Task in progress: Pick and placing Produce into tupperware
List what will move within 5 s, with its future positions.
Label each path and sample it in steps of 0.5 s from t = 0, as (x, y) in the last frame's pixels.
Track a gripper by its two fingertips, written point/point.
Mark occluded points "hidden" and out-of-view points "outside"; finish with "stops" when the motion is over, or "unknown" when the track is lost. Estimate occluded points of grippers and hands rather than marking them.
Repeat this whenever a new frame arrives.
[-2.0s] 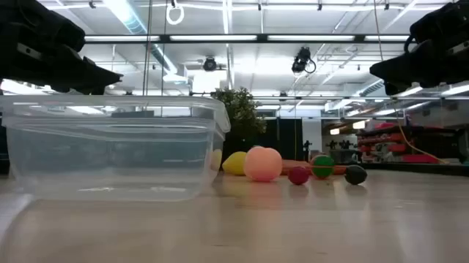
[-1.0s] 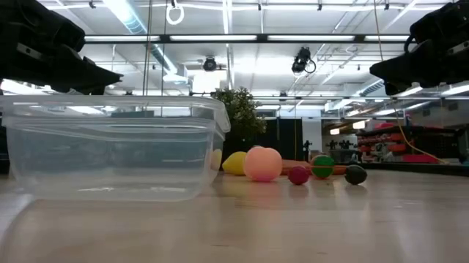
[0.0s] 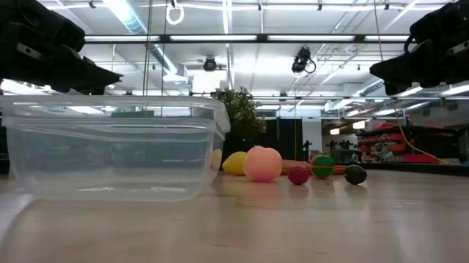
robot's left gripper: (118, 80)/(116, 80) (118, 81)/(116, 79) (118, 81)/(116, 80) (118, 80)/(116, 80) (118, 81)/(116, 79) (118, 80)/(116, 80) (118, 80)/(116, 80) (118, 81)/(116, 79) (119, 76)/(118, 75) (123, 13)/(123, 12) (117, 10)/(117, 7)
robot's right gripper: (372, 72)/(372, 72) (372, 72)/(372, 72) (372, 72)/(372, 72) (372, 72)/(372, 72) (372, 72)/(372, 72) (372, 72)/(372, 72) (372, 72)/(372, 72) (372, 72)/(372, 72) (371, 72)/(371, 72) (371, 21)/(371, 21) outside

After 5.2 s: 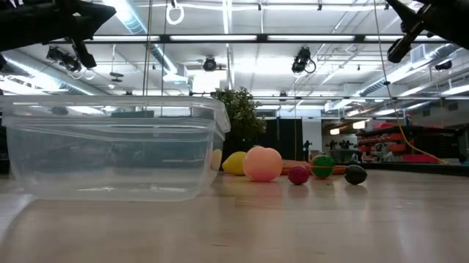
robot's left gripper: (117, 12)/(117, 11) (118, 13)/(117, 12) (118, 14)/(117, 11) (120, 17)/(119, 16) (123, 15)/(122, 10) outside outside (200, 15)/(203, 10) (213, 63)/(217, 58) (210, 67)/(213, 63) (194, 76)/(197, 74)
robot's right gripper: outside outside (375, 2)/(375, 2) (371, 11)/(371, 11) outside outside outside outside (319, 19)/(320, 21) (341, 62)/(341, 68) (382, 95)/(381, 105)

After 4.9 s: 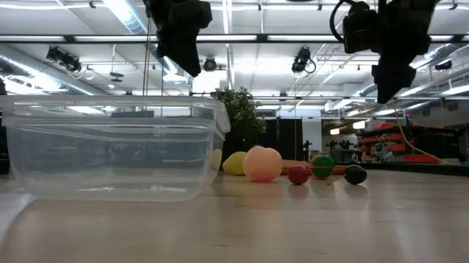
dark toy cherry: (355, 175) (355, 175) (355, 175) (355, 175) (355, 174) (355, 173) (347, 157) (327, 119) (299, 84) (259, 60) (221, 62)
robot's left gripper: (195, 75)/(198, 73) (190, 78)/(192, 76) (187, 79)/(189, 77) (187, 79)/(189, 77) (187, 79)/(189, 77) (187, 79)/(189, 77) (187, 79)/(189, 77) (183, 77)/(184, 75) (161, 39)/(164, 36) (136, 59)/(138, 56) (126, 51)/(128, 48)
robot's right gripper: (379, 93)/(379, 103) (389, 139)/(381, 144) (366, 159)/(357, 160) (361, 176)/(351, 174) (358, 183)/(348, 182) (355, 183)/(349, 182) (353, 177)/(349, 177) (331, 123)/(326, 125) (301, 94)/(298, 97) (252, 63)/(250, 67) (205, 65)/(204, 69)

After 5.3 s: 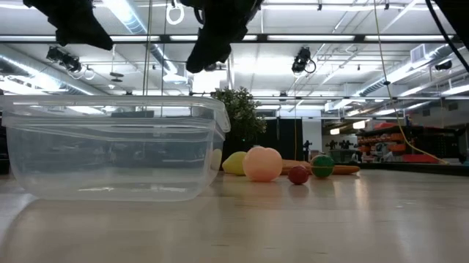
dark toy cherry: (196, 64) (181, 58) (151, 68) (149, 102) (171, 123) (173, 145) (177, 152) (185, 169) stops
clear plastic tupperware: (114, 146) (114, 146) (114, 146) (114, 146) (114, 146) (114, 146) (115, 145) (131, 136) (132, 145) (137, 146) (139, 146)
robot's right gripper: (189, 64)/(189, 69) (176, 57)/(175, 63) (147, 73)/(149, 79) (141, 113)/(144, 116) (169, 132)/(171, 133) (170, 152)/(171, 153) (173, 163)/(174, 164) (180, 178)/(182, 177) (170, 170)/(174, 170) (167, 168)/(174, 169) (159, 142)/(166, 146)

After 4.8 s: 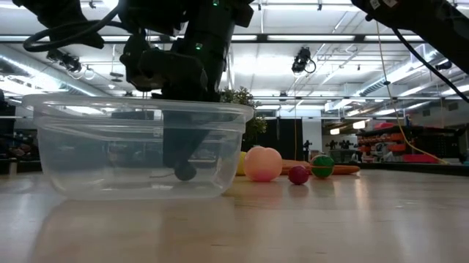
orange toy carrot with green top: (322, 166) (322, 166) (322, 166) (322, 166) (322, 166) (322, 166) (322, 166) (322, 166) (322, 166) (321, 166) (306, 150)
robot's right gripper: (167, 168)/(173, 169) (170, 83)/(177, 91) (268, 95)/(273, 97) (307, 123)/(323, 125) (297, 141)/(333, 145) (298, 163)/(335, 165) (300, 170)/(335, 172) (302, 170)/(333, 172) (298, 169)/(326, 172) (301, 170)/(323, 172) (304, 170)/(321, 172)

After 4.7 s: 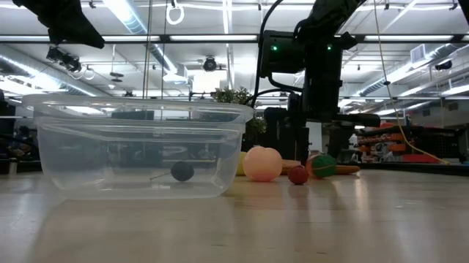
orange toy carrot with green top: (320, 166) (297, 140) (273, 113) (220, 9) (160, 3) (109, 5) (132, 59) (148, 89) (162, 131) (169, 134) (166, 144)
robot's right gripper: (303, 170)/(321, 171) (298, 165)/(315, 167) (256, 113)/(271, 119) (202, 7)/(218, 25) outside/(158, 17) outside/(107, 22) (107, 51)/(123, 73) (129, 86)/(141, 102) (144, 123)/(154, 133) (149, 126)/(157, 136) (145, 138)/(153, 147)

